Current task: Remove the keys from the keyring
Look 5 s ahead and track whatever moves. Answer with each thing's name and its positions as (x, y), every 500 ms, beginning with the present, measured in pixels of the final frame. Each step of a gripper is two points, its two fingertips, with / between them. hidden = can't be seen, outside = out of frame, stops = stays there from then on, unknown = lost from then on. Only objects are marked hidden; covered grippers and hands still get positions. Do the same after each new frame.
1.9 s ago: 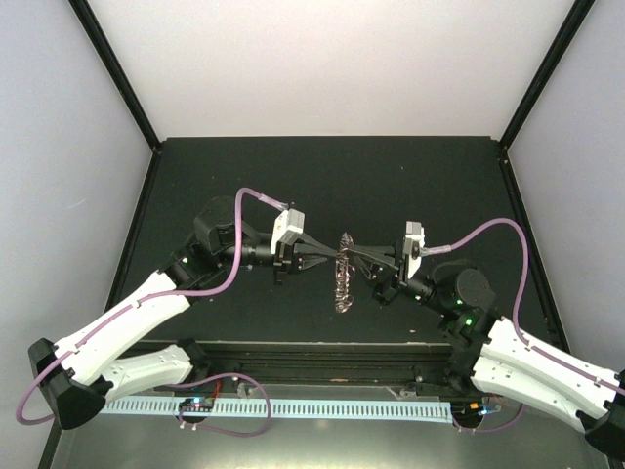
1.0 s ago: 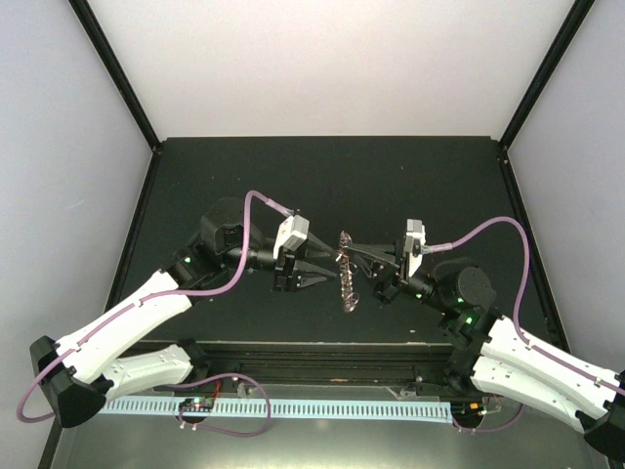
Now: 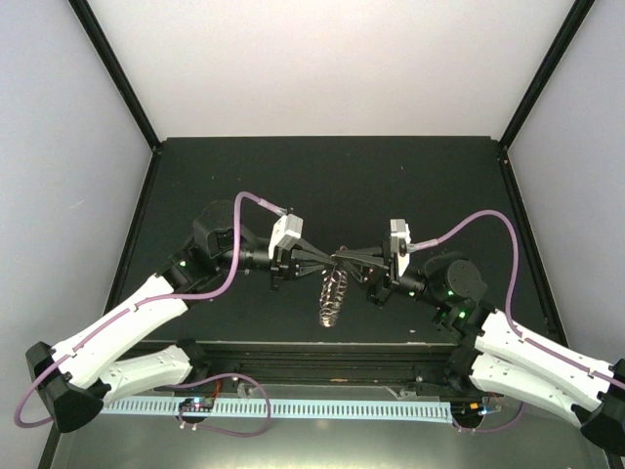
metal disc with keyrings around its rim: (335, 286) (330, 285) (337, 290) (343, 299) (343, 305) (340, 304) (341, 305) (343, 302) (349, 299) (345, 286) (341, 287)
small key with black head: (331, 265) (331, 270) (334, 280) (334, 285) (335, 286) (335, 287) (336, 288) (336, 288) (335, 283) (339, 274) (341, 268)
left gripper: (335, 261)/(333, 265) (334, 268)/(332, 271) (337, 278)/(335, 282) (338, 284)/(336, 287) (338, 284)/(336, 288) (338, 284)/(336, 288) (339, 282)/(336, 292) (340, 277)/(337, 294) (338, 282)/(336, 286) (342, 273)/(340, 275) (344, 267)/(342, 270)
right gripper: (334, 253)/(333, 257) (364, 230)/(356, 252) (348, 267)/(343, 285) (341, 280)/(340, 285) (340, 281)/(340, 284) (339, 281)/(340, 285) (340, 282)/(340, 286) (342, 281)/(342, 285) (344, 278)/(344, 282) (343, 267)/(343, 271) (348, 256)/(345, 261)

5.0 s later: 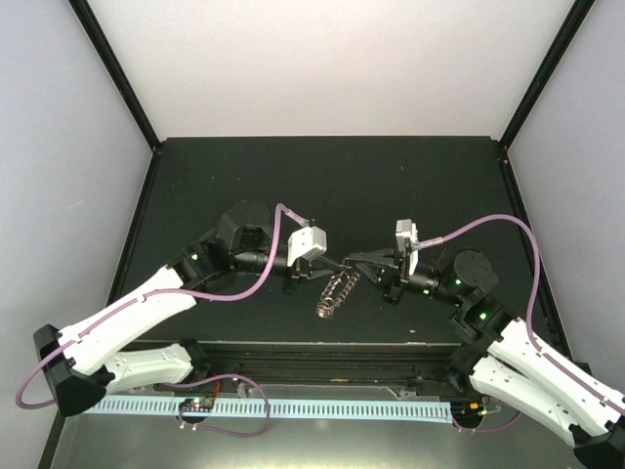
metal disc with keyrings around its rim: (341, 287) (346, 278) (337, 259) (333, 257) (337, 254) (334, 260) (331, 261) (330, 270) (330, 276) (332, 284) (327, 286)
small key with black head: (341, 268) (340, 258) (332, 247) (327, 245) (327, 246) (332, 248) (330, 250) (327, 249) (325, 251) (325, 262) (324, 273)
left gripper: (344, 267)/(342, 270) (343, 257)/(341, 260) (335, 245)/(333, 249) (330, 241)/(329, 245) (329, 243)/(328, 247) (306, 223)/(311, 237) (327, 238)/(328, 249) (329, 243)/(328, 249) (327, 249)/(326, 252) (328, 260)/(326, 263) (327, 271)/(325, 275)
right gripper: (348, 256)/(345, 261) (344, 245)/(342, 249) (343, 235)/(341, 239) (330, 229)/(329, 233) (334, 222)/(332, 226) (340, 227)/(338, 230) (334, 233)/(332, 237) (331, 236)/(330, 241) (352, 231)/(346, 251) (348, 243)/(337, 264) (341, 262)/(331, 280)

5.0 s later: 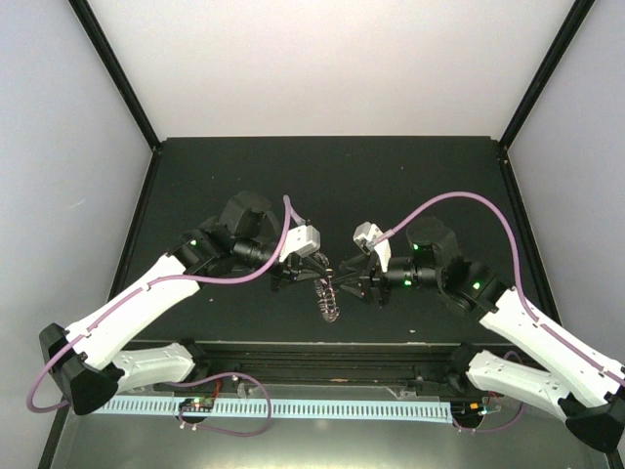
metal disc with keyrings around its rim: (326, 286) (333, 303) (332, 299) (333, 298) (332, 285) (341, 274) (338, 274) (340, 274) (343, 267) (347, 248) (358, 243)
small key with black head: (324, 274) (326, 283) (326, 286) (330, 290) (334, 269) (337, 260) (336, 258) (332, 256) (330, 256) (320, 245) (299, 218)
left gripper: (327, 272)/(325, 276) (329, 281)/(327, 284) (329, 282)/(327, 288) (331, 261)/(327, 297) (325, 252)/(324, 272) (329, 251)/(329, 270) (332, 253)/(331, 267) (333, 254)/(332, 259) (332, 252)/(331, 256) (322, 240)/(321, 243) (298, 213)/(300, 217)
right gripper: (341, 264)/(331, 281) (332, 277)/(332, 282) (332, 280)/(332, 284) (332, 279)/(331, 283) (341, 258)/(340, 262) (345, 249)/(344, 252) (343, 246)/(342, 250) (340, 245)/(339, 248) (337, 238)/(335, 242) (342, 228)/(339, 231) (368, 219)/(365, 222)

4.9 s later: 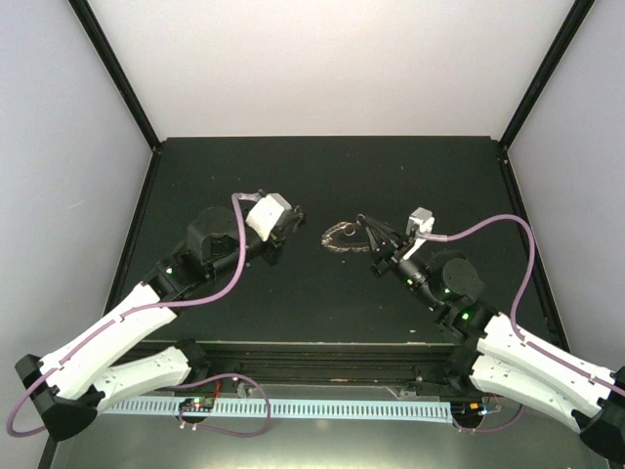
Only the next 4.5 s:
metal disc with keyrings around its rim: (353, 237) (375, 262) (391, 278) (387, 275) (381, 266) (375, 261) stops
small key with black head: (301, 216) (289, 228) (266, 258) (264, 264) (261, 267) (259, 270) (263, 270) stops
left gripper: (300, 211)/(302, 215) (288, 224)/(290, 228) (265, 255)/(266, 259) (263, 260)/(264, 264) (262, 262)/(261, 266) (261, 264)/(260, 268) (265, 254)/(264, 272) (270, 246)/(266, 277) (233, 206)/(235, 232) (205, 236)/(209, 251)
right gripper: (361, 216)/(358, 219) (389, 233)/(386, 236) (401, 254)/(398, 257) (392, 252)/(389, 255) (377, 240)/(374, 243) (367, 234)/(364, 238) (364, 227)/(363, 244) (368, 219)/(368, 242) (405, 189)/(403, 213) (448, 221)/(438, 245)

